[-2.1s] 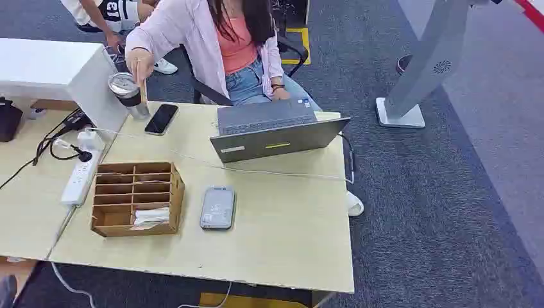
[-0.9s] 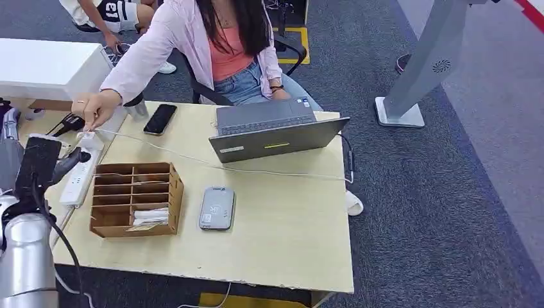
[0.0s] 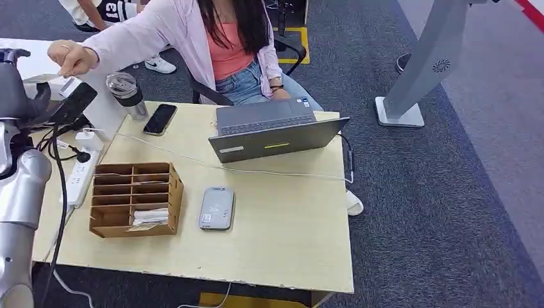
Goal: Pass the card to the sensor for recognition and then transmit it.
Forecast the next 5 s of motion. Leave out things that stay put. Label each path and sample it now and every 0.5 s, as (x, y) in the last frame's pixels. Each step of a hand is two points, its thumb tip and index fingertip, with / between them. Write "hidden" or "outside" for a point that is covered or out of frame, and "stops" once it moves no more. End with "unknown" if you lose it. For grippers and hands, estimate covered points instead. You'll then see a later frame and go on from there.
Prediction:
yellow printed card: (42, 77) (57, 76) (99, 90) (165, 114) (181, 129) (197, 144) (201, 161) (198, 168) (206, 182) (214, 198) (215, 200)
grey laptop: (274, 130) (274, 130) (274, 130) (274, 130) (276, 131) (278, 131) (297, 131) (300, 130) (298, 129) (293, 128) (292, 128)
robot hand: (44, 84)/(28, 53) (53, 80)/(47, 68) (98, 94)/(97, 84) (169, 119)/(176, 111) (183, 134)/(188, 125) (197, 149)/(200, 139) (200, 165)/(204, 156) (198, 173)/(201, 164) (204, 186)/(208, 177) (212, 201)/(217, 191) (213, 204)/(218, 193)
human hand on the left: (67, 73)/(61, 74) (111, 93)/(106, 95) (186, 119)/(181, 127) (215, 123)/(209, 131) (229, 120)/(218, 133) (242, 116)/(227, 135) (258, 119)/(244, 136) (258, 118)/(247, 134) (252, 115)/(242, 130) (237, 111)/(230, 125) (235, 110)/(233, 123)
human hand on the right: (274, 100)/(280, 105) (274, 100)/(280, 105) (274, 100)/(280, 105) (274, 100)/(280, 106) (274, 100)/(280, 106) (274, 100)/(280, 106) (288, 99)/(296, 103) (313, 95)/(322, 98) (307, 94)/(316, 98) (292, 94)/(300, 96) (277, 96)/(283, 101)

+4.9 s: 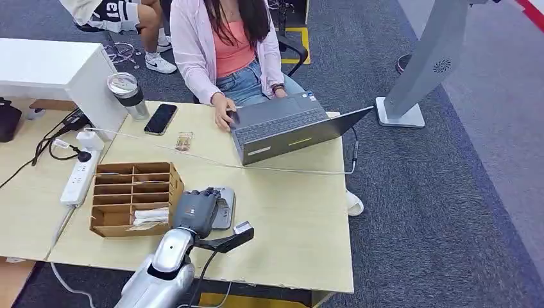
yellow printed card: (216, 202) (212, 194) (122, 93) (136, 88) (150, 84) (172, 100) (196, 122) (219, 143) stops
robot hand: (214, 205)/(218, 195) (211, 198)/(214, 188) (122, 99)/(118, 86) (103, 90)/(93, 62) (84, 81)/(69, 37) (98, 125)/(81, 80) (120, 181)/(101, 139) (142, 238)/(122, 198) (148, 245)/(133, 202) (150, 252)/(139, 205) (149, 253)/(138, 205)
human hand on the left: (235, 110)/(233, 123) (233, 111)/(231, 123) (179, 118)/(183, 143) (164, 100)/(164, 116) (149, 82)/(145, 89) (168, 92)/(163, 98) (195, 109)/(191, 116) (222, 127)/(218, 134) stops

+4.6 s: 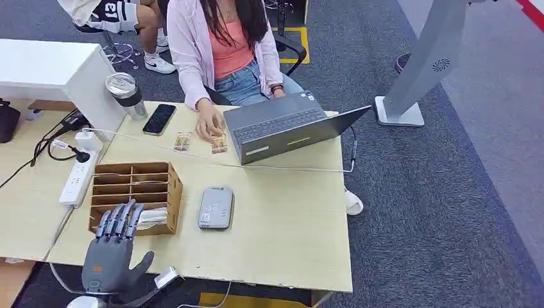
yellow printed card: (143, 226) (143, 226) (143, 226) (143, 226) (143, 226) (143, 226) (143, 226) (141, 218) (139, 209) (132, 188) (109, 123)
robot hand: (150, 254)/(139, 206) (149, 253)/(138, 205) (148, 253)/(137, 205) (146, 253)/(136, 204) (143, 246)/(137, 209) (139, 239)/(137, 213) (136, 231)/(138, 218) (133, 222)/(133, 209) (129, 212)/(129, 200) (122, 191)/(121, 180) (96, 124)/(98, 116)
human hand on the left: (222, 127)/(220, 134) (222, 127)/(220, 134) (222, 127)/(220, 134) (222, 127)/(220, 134) outside outside outside outside outside (158, 26)/(156, 38) (124, 94)/(134, 128)
human hand on the right: (275, 96)/(281, 101) outside outside outside outside outside outside outside outside outside (269, 54)/(258, 63)

